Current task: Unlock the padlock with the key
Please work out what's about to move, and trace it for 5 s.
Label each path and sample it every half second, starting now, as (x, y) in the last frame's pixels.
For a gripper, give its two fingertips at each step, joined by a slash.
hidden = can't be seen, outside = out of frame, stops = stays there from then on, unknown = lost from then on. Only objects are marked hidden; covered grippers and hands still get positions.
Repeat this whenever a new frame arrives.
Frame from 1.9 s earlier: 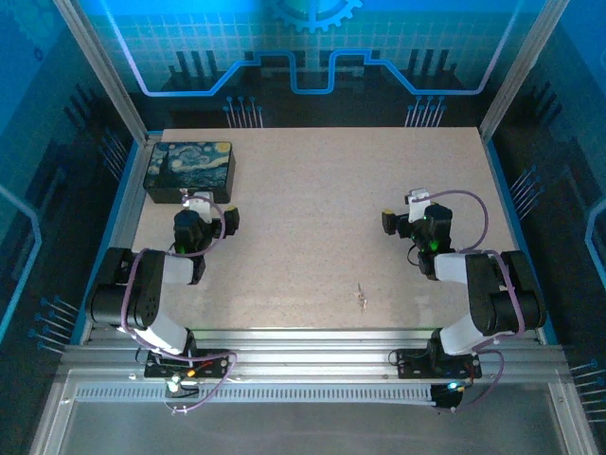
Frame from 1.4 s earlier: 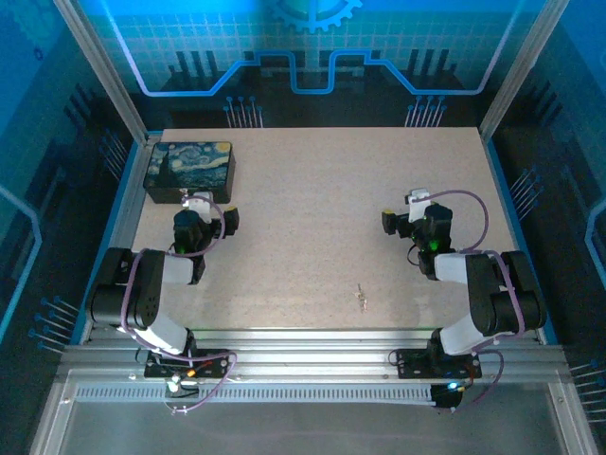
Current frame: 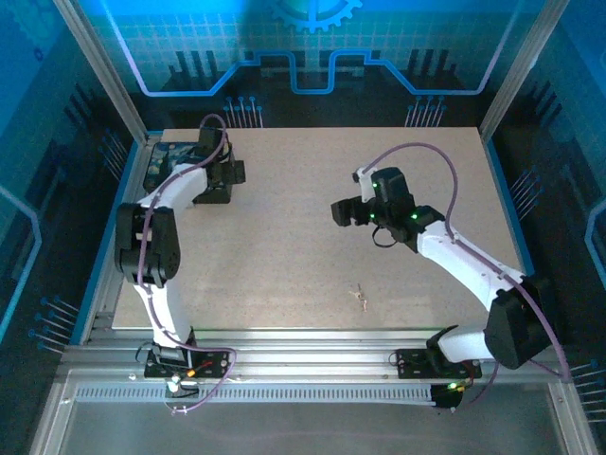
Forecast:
Starry Night patterned box: (189, 172) (196, 173) (224, 180) (273, 193) (302, 202) (301, 203) (300, 204) (295, 206) (289, 209) stops
robot's left gripper: (204, 176)/(235, 173) (211, 180)/(237, 182) (252, 187)/(275, 191) (309, 206)/(332, 207) (317, 211)/(344, 208) (240, 194)/(267, 186) (258, 209)/(280, 204) (251, 235)/(276, 230) (241, 226)/(268, 222) (268, 235)/(295, 240) (275, 236)/(300, 241)
robot's right gripper: (337, 206)/(365, 198) (322, 212)/(348, 201) (341, 206)/(367, 200) (365, 205)/(390, 205) (374, 212)/(394, 217) (339, 207)/(357, 213) (330, 193)/(345, 197) (308, 187)/(324, 187) (318, 185)/(340, 183) (353, 270)/(368, 270) (359, 290)/(369, 290)

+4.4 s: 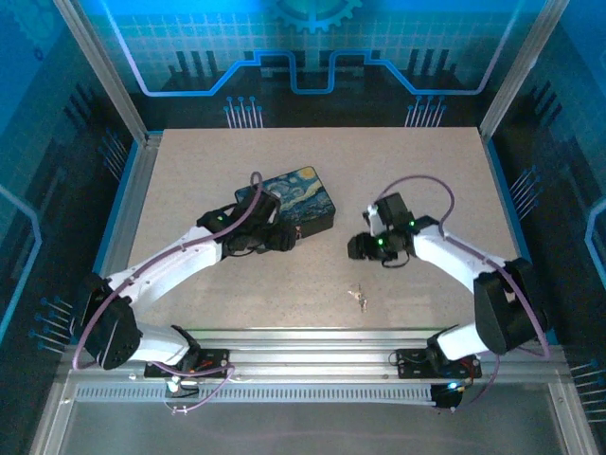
small silver keys on a ring: (360, 297) (360, 297) (359, 297) (357, 294) (356, 284) (355, 270) (344, 267) (333, 264) (328, 264) stops
robot's left gripper: (262, 232)/(289, 236) (274, 237)/(300, 242) (274, 238)/(300, 242) (275, 239)/(300, 244) (287, 255)/(311, 260) (307, 260)/(328, 262) (324, 256)/(333, 257) (324, 252)/(330, 254) stops
robot's right gripper: (350, 252)/(365, 253) (360, 289)/(371, 289) (356, 296)/(365, 295) (358, 292)/(360, 292) (355, 286)/(355, 286) (358, 274)/(358, 274) (347, 270)/(347, 270) (334, 266)/(334, 266) (330, 265)/(330, 265) stops

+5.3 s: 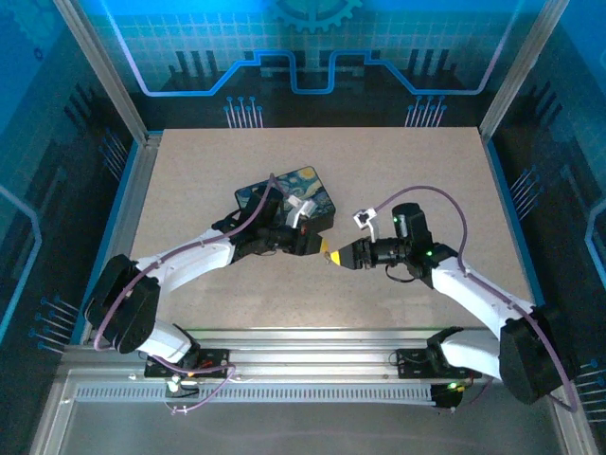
small silver keys on a ring: (328, 256) (327, 236) (322, 234) (316, 228) (316, 228) (315, 227) (315, 227) (314, 230) (314, 236) stops
robot's left gripper: (326, 247)/(326, 247) (324, 226)/(324, 226) (318, 222)/(319, 222) (311, 219)/(312, 219) (312, 218)/(312, 217) (312, 218)/(313, 217) (312, 216)/(313, 216) (306, 220)/(313, 216) (306, 227)/(314, 226) (308, 232)/(313, 232) (310, 230)/(310, 230)
robot's right gripper: (333, 256)/(338, 253) (336, 235)/(343, 234) (331, 229)/(336, 229) (326, 228)/(330, 228) (319, 226)/(322, 226) (317, 226)/(318, 226) (316, 224)/(317, 224) (316, 227)/(316, 227) (316, 236)/(316, 236) stops

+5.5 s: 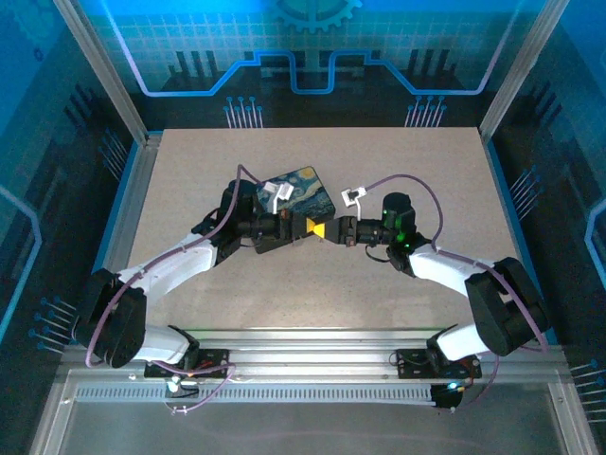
small silver keys on a ring: (316, 233) (315, 231) (315, 230) (314, 229) (313, 229) (317, 229) (328, 231) (341, 232) (355, 233) (360, 235) (349, 243)
robot's left gripper: (313, 226)/(313, 226) (312, 224)/(312, 224) (310, 223)/(310, 223) (309, 221)/(309, 221) (308, 220)/(308, 220) (300, 221)/(307, 217) (280, 244)/(302, 238) (289, 242)/(311, 237) (287, 244)/(305, 240) (291, 242)/(300, 240) (292, 241)/(301, 240)
robot's right gripper: (315, 229)/(317, 228) (316, 227)/(317, 227) (316, 225)/(316, 225) (315, 224)/(316, 224) (315, 224)/(315, 224) (316, 225)/(316, 225) (334, 229)/(334, 229) (357, 228)/(357, 228) (364, 226)/(364, 226) (363, 230)/(363, 230) (359, 241)/(359, 241)

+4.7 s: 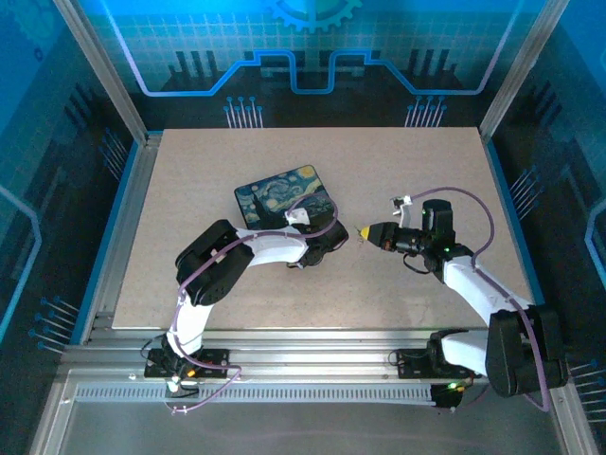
Starry Night patterned box: (285, 207) (288, 212) (292, 218) (294, 222) (294, 224) (293, 223) (292, 223) stops
small silver keys on a ring: (360, 236) (342, 248) (325, 260) (319, 253) (316, 244) (314, 240) (313, 241) (311, 240) stops
robot's left gripper: (291, 242)/(299, 240) (289, 235)/(298, 234) (297, 235)/(305, 230) (300, 239)/(308, 233) (301, 238)/(308, 231) (302, 235)/(308, 227) (300, 235)/(307, 228) stops
robot's right gripper: (363, 232)/(363, 232) (354, 254)/(354, 254) (329, 258)/(329, 258) (320, 249)/(320, 249) (321, 239)/(321, 239) (320, 237)/(320, 237) (319, 237)/(319, 237) stops

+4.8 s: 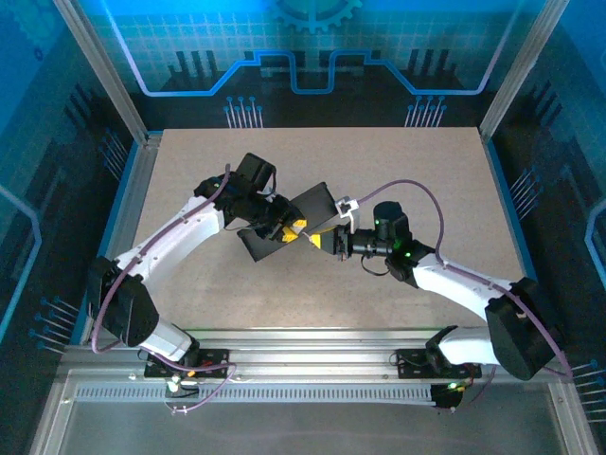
Starry Night patterned box: (288, 222) (288, 222) (288, 222) (286, 222) (284, 221) (281, 221) (277, 222) (273, 222) (270, 222) stops
small metal padlock: (294, 227) (294, 227) (294, 227) (293, 227) (291, 227) (289, 227) (286, 227) (283, 228) (279, 228) stops
small silver keys on a ring: (308, 239) (307, 238) (307, 237) (305, 236) (303, 236) (301, 235) (297, 236) (292, 237) (289, 237) (285, 236) (283, 234)
robot's left gripper: (297, 233)/(303, 225) (297, 234)/(303, 226) (297, 234)/(303, 226) (296, 233)/(302, 225) (295, 232)/(300, 224) (293, 232)/(298, 224) (291, 231)/(297, 223) (285, 233)/(292, 225) (281, 235)/(288, 227) stops
robot's right gripper: (314, 237)/(314, 237) (313, 236)/(313, 236) (312, 235)/(312, 235) (310, 232)/(310, 232) (308, 228)/(308, 228) (306, 231)/(306, 231) (302, 232)/(302, 232) (297, 233)/(297, 233) (292, 235)/(292, 235) (288, 233)/(288, 233) (285, 228)/(285, 228)

